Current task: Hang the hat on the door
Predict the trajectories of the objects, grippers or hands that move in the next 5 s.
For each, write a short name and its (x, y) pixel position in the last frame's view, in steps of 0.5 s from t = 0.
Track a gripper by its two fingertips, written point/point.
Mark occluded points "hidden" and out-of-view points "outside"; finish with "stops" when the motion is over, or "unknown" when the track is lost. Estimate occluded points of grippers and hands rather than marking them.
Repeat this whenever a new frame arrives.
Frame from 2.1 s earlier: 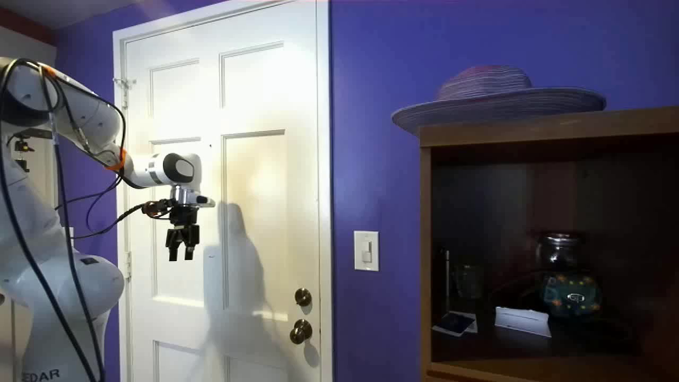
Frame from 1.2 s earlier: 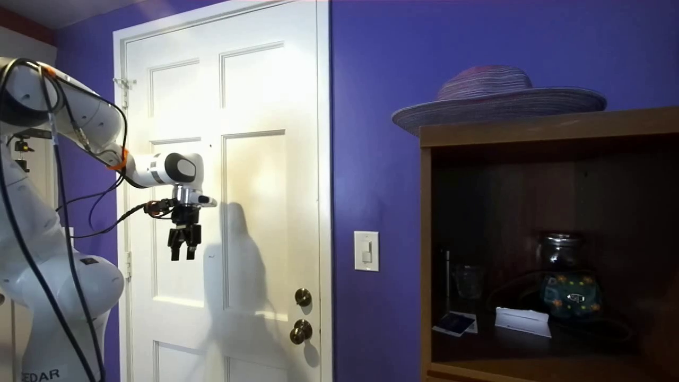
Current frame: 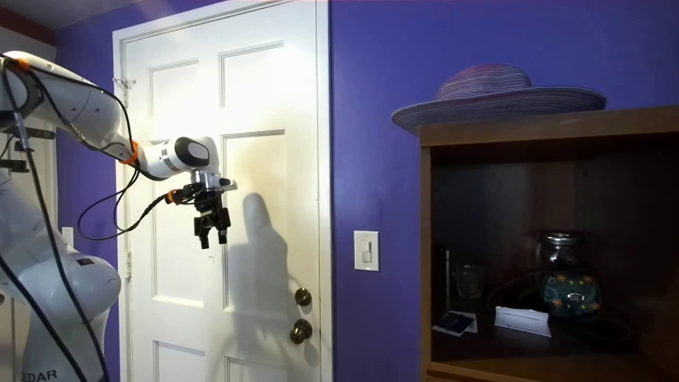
gripper: (223, 244)/(207, 248) (259, 200)/(249, 210) (262, 194)/(253, 205) (284, 167)/(276, 180) (327, 136)/(319, 150) (342, 125)/(334, 141) (356, 113)/(346, 128) (382, 95)/(370, 108) (408, 75)/(395, 91) (421, 74)/(407, 89) (447, 62)/(430, 78)

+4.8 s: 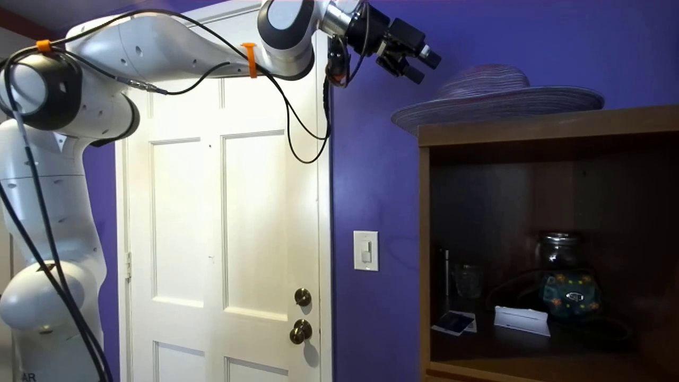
purple wide-brimmed hat: (495, 100) (495, 100) (503, 100) (507, 100) (493, 99) (456, 99) (412, 110) (376, 131) (360, 143) (353, 145) (330, 153)
gripper: (437, 64)/(422, 79) (463, 67)/(444, 82) (479, 71)/(458, 85) (479, 84)/(468, 90) (462, 91)/(461, 91) (433, 79)/(432, 80) (396, 92)/(395, 92) (363, 119)/(362, 119) (357, 126)/(356, 126) (353, 126)/(353, 126) (327, 132)/(327, 132)

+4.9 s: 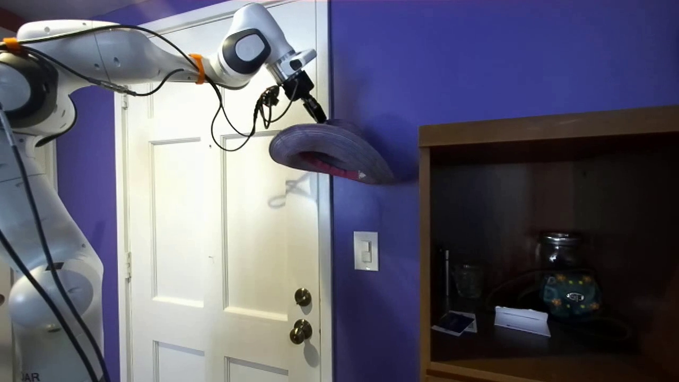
purple wide-brimmed hat: (331, 152) (321, 162) (311, 172) (299, 183) (282, 198) (265, 212) (254, 221) (244, 229) (233, 237) (231, 241) (228, 245)
gripper: (330, 132)/(330, 132) (309, 142)/(309, 142) (300, 155)/(300, 155) (296, 160)/(296, 159) (277, 176)/(277, 176) (262, 189)/(263, 189) (259, 192)/(259, 191) (241, 200)/(241, 200) (232, 213)/(232, 212) (230, 216)/(231, 216) (227, 219)/(227, 219)

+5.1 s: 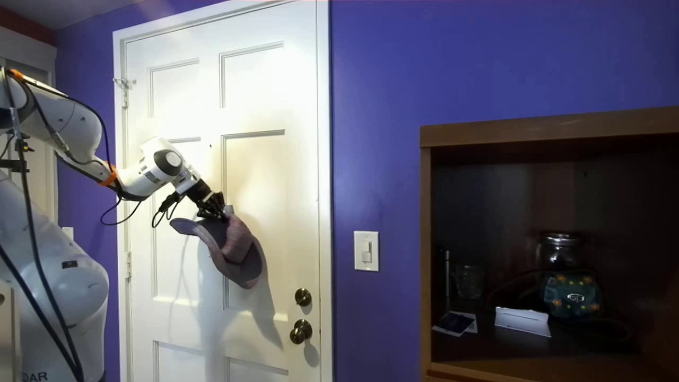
purple wide-brimmed hat: (227, 245) (220, 252) (217, 257) (217, 261) (217, 265) (217, 266) (215, 264) (209, 265) (204, 267) (205, 268) (198, 276)
gripper: (226, 220)/(226, 219) (218, 226)/(219, 225) (218, 230)/(219, 229) (218, 232)/(219, 231) (219, 235)/(220, 234) (218, 237)/(219, 236) (216, 236)/(216, 235) (208, 240)/(208, 239) (204, 248)/(205, 242) (193, 255)/(196, 240) (186, 260)/(190, 241)

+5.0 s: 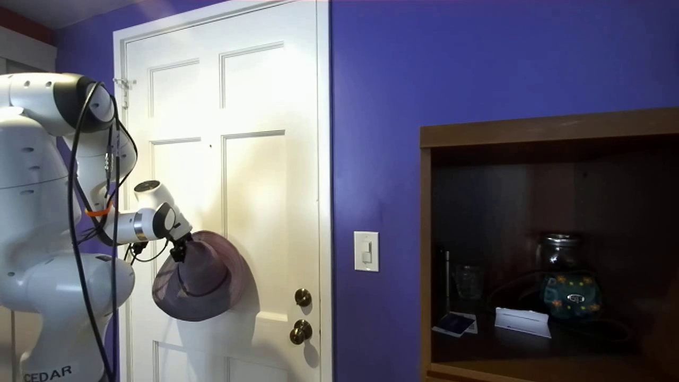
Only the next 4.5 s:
gripper: (186, 260)/(190, 241) (187, 259)/(192, 241) (187, 257)/(193, 240) (188, 257)/(194, 241) (186, 257)/(192, 242) (183, 249)/(185, 237) (189, 240)/(187, 230) (190, 237)/(184, 229) (190, 228)/(177, 224) (192, 214)/(176, 215)

